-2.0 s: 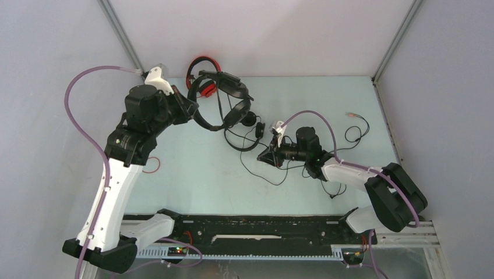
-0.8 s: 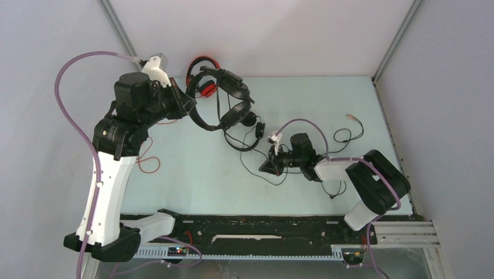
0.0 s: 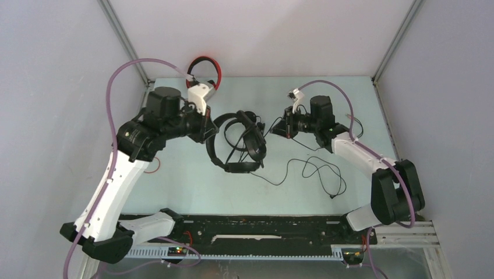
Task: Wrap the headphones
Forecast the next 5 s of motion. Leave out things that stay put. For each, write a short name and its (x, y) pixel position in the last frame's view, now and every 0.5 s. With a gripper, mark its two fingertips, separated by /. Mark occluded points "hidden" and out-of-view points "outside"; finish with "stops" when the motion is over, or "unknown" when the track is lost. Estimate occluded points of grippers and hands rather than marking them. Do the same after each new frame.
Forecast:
large black headset with cable: (240, 143) (235, 159) (231, 148) (236, 135) (241, 126) (244, 115) (243, 105) (239, 94) (230, 83) (223, 77) (240, 94)
robot's left gripper: (218, 129)/(218, 129) (220, 138)/(220, 138) (213, 127)/(213, 127) (210, 120)/(210, 120) (211, 118)/(211, 118) (216, 116)/(216, 116) (219, 109)/(219, 109) (216, 102)/(216, 102) (207, 93)/(207, 93) (201, 89)/(201, 89) (219, 96)/(219, 96)
robot's right gripper: (270, 130)/(270, 130) (274, 136)/(274, 136) (265, 135)/(265, 135) (249, 142)/(249, 142) (242, 150)/(242, 149) (247, 162)/(248, 160) (249, 165)/(250, 160) (253, 164)/(254, 159) (256, 168)/(257, 165) (273, 139)/(273, 139) (269, 115)/(269, 115)

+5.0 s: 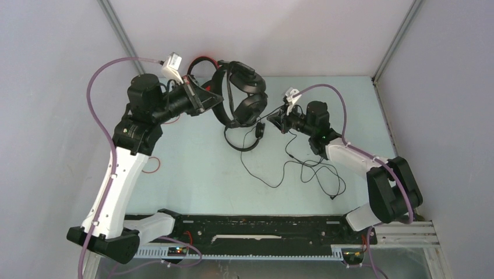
large black headset with cable: (240, 94) (251, 127) (250, 152) (242, 145) (239, 137) (237, 122) (232, 101) (225, 87) (228, 82) (233, 81) (234, 76)
robot's left gripper: (222, 97)/(222, 97) (230, 121)/(230, 121) (233, 131)/(233, 131) (220, 123)/(220, 123) (211, 117)/(211, 117) (204, 111)/(204, 111) (199, 101)/(199, 101) (195, 95)/(195, 95) (204, 94)/(204, 94) (209, 94)/(209, 94) (209, 88)/(209, 88)
robot's right gripper: (268, 117)/(268, 117) (273, 117)/(273, 117) (277, 136)/(277, 136) (272, 137)/(272, 137) (254, 140)/(254, 140) (244, 141)/(244, 141) (239, 142)/(239, 142) (238, 146)/(238, 145) (252, 151)/(253, 149) (255, 162)/(258, 155) (245, 157)/(249, 145)

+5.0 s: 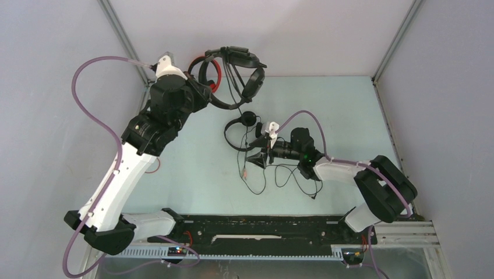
large black headset with cable: (234, 76) (235, 68) (235, 69) (222, 62) (216, 66) (239, 118) (242, 140) (240, 140) (237, 134) (236, 126) (236, 112)
robot's left gripper: (209, 88)/(209, 88) (208, 81)/(208, 81) (208, 81)/(208, 81) (187, 66)/(187, 66) (188, 74)/(188, 74) (213, 111)/(213, 111) (226, 124)/(226, 124) (221, 116)/(221, 116) (215, 110)/(215, 110) (208, 111)/(208, 111) (207, 107)/(207, 107)
robot's right gripper: (245, 158)/(249, 145) (239, 154)/(243, 140) (240, 147)/(240, 146) (252, 140)/(252, 140) (260, 135)/(260, 135) (271, 120)/(271, 120) (275, 124)/(275, 124) (275, 128)/(275, 128) (257, 132)/(257, 132) (245, 129)/(245, 129) (239, 129)/(239, 129)

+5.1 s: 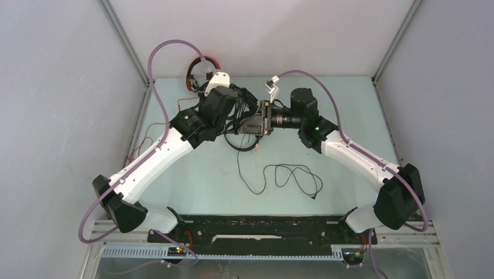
large black headset with cable: (235, 110) (241, 107) (245, 103) (246, 101) (247, 100) (249, 99) (250, 99) (253, 97) (256, 95) (258, 94) (260, 95)
robot's left gripper: (207, 106)/(207, 106) (211, 107)/(211, 107) (216, 107)/(216, 107) (218, 106)/(218, 106) (220, 106)/(220, 106) (223, 106)/(223, 106) (226, 106)/(226, 106) (229, 105)/(229, 105) (232, 104)/(232, 104) (234, 104)/(234, 104) (236, 105)/(236, 105)
robot's right gripper: (239, 130)/(239, 130) (241, 131)/(242, 130) (243, 132)/(245, 131) (247, 133)/(250, 131) (249, 134)/(253, 131) (253, 131)/(256, 127) (256, 131)/(259, 127) (258, 128)/(262, 124) (260, 125)/(264, 122) (265, 127)/(269, 122) (267, 129)/(271, 124)

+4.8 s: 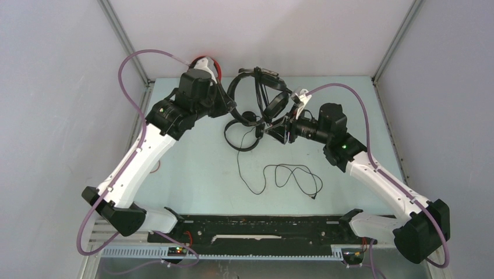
large black headset with cable: (259, 96) (262, 94) (264, 93) (267, 93) (277, 88) (284, 83) (286, 81) (287, 81) (290, 82) stops
robot's left gripper: (235, 104)/(235, 104) (236, 105)/(236, 105) (235, 99)/(235, 99) (238, 97)/(238, 97) (250, 91)/(250, 91) (259, 88)/(259, 88) (261, 84)/(261, 84) (264, 85)/(264, 85) (266, 86)/(266, 86) stops
robot's right gripper: (266, 129)/(270, 124) (267, 130)/(271, 125) (276, 145)/(282, 139) (291, 123)/(298, 119) (294, 105)/(302, 105) (295, 98)/(303, 99) (290, 95)/(298, 97) (289, 103)/(296, 109) stops

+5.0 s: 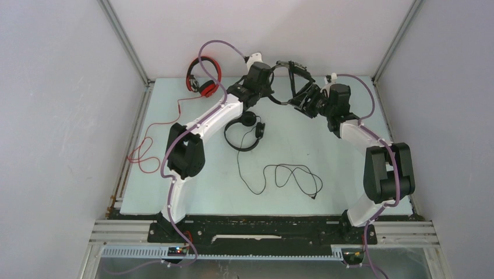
large black headset with cable: (291, 83) (292, 89) (294, 107) (296, 117) stops
robot's left gripper: (268, 88)/(268, 88) (270, 97)/(270, 97) (274, 119)/(274, 119) (275, 125)/(276, 125) (274, 130)/(284, 128) (268, 117)/(289, 115) (228, 114)/(248, 113) (254, 112)/(269, 111) (259, 111)/(273, 110) (267, 115)/(279, 115) (270, 124)/(280, 124)
robot's right gripper: (290, 101)/(295, 106) (292, 106)/(297, 111) (296, 125)/(301, 129) (299, 129)/(303, 134) (305, 131)/(312, 137) (306, 120)/(315, 124) (311, 115)/(319, 116) (317, 104)/(324, 105) (316, 106)/(322, 111) (310, 104)/(317, 101) (308, 116)/(310, 114)

